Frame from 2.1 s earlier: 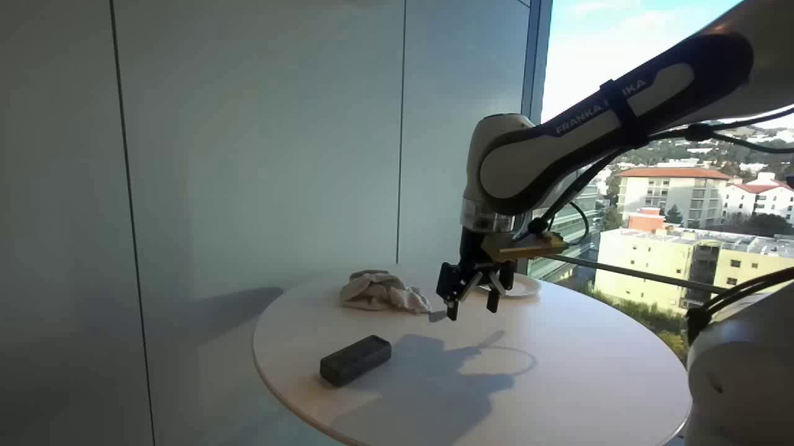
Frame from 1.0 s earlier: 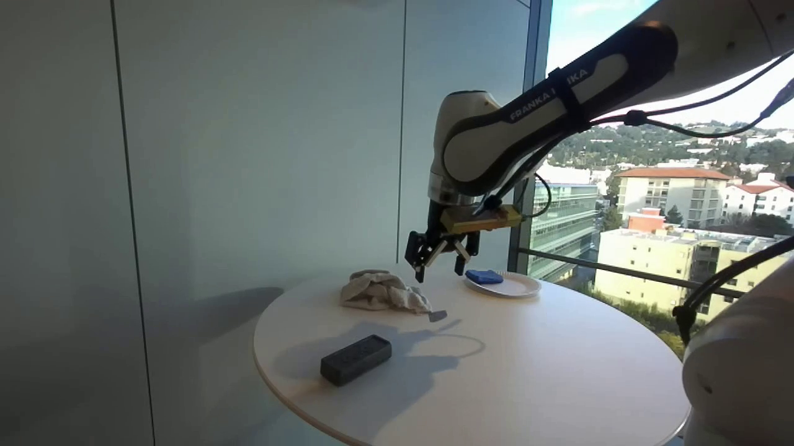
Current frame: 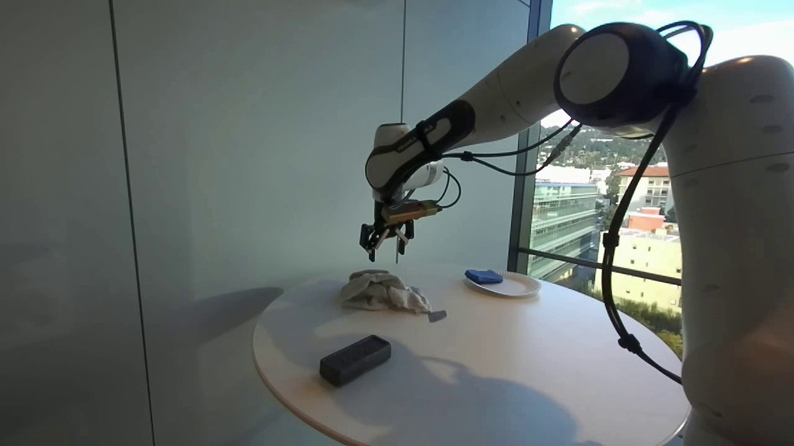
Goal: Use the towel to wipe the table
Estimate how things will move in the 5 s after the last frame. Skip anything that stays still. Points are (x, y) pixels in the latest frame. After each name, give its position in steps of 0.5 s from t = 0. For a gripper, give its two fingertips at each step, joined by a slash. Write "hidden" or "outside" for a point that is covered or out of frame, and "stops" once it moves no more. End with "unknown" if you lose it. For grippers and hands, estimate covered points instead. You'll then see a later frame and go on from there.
beige towel: (382, 292) (377, 285) (373, 278) (370, 273) (390, 297) (409, 318) (428, 326) (440, 327) (422, 311) (388, 292) (386, 304)
gripper: (401, 253)/(374, 260) (376, 283)/(350, 288) (366, 295)/(353, 298) (361, 244)/(355, 245) (383, 245)/(377, 247) (419, 304)/(413, 307) (442, 316)/(436, 318) (465, 326)/(460, 328) (432, 278)/(427, 279) (396, 270)/(391, 269) (389, 293)/(384, 293)

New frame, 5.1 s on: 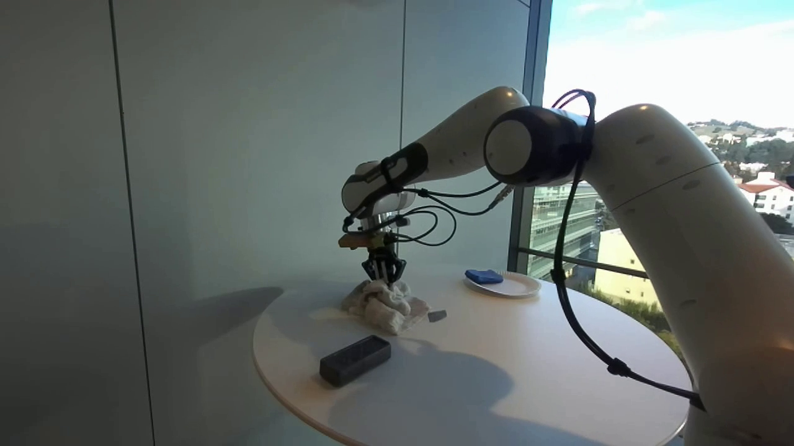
beige towel: (386, 306) (402, 321) (428, 313) (439, 293) (419, 300) (399, 307) (400, 318) (413, 329) (428, 334) (441, 332) (423, 325)
gripper: (391, 295)/(386, 294) (411, 312)/(406, 313) (453, 294)/(448, 295) (429, 260)/(425, 260) (382, 280)/(377, 279) (401, 294)/(396, 293) (415, 307)/(410, 306) (434, 322)/(429, 321) (453, 328)/(449, 328) (479, 328)/(476, 328) (439, 321)/(434, 320)

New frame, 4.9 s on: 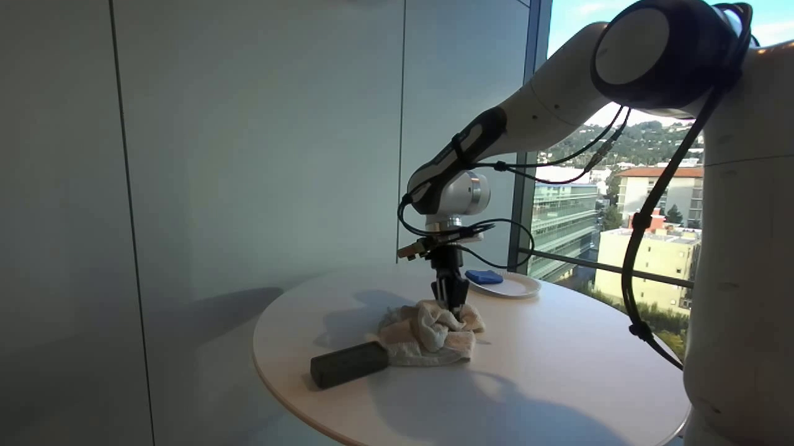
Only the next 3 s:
beige towel: (428, 333) (409, 303) (393, 246) (349, 254) (335, 279) stops
gripper: (456, 325)/(452, 324) (426, 276)/(422, 276) (413, 204)/(408, 204) (362, 221)/(357, 220) (349, 223)/(331, 218) (382, 207)/(353, 203) (401, 264)/(373, 264)

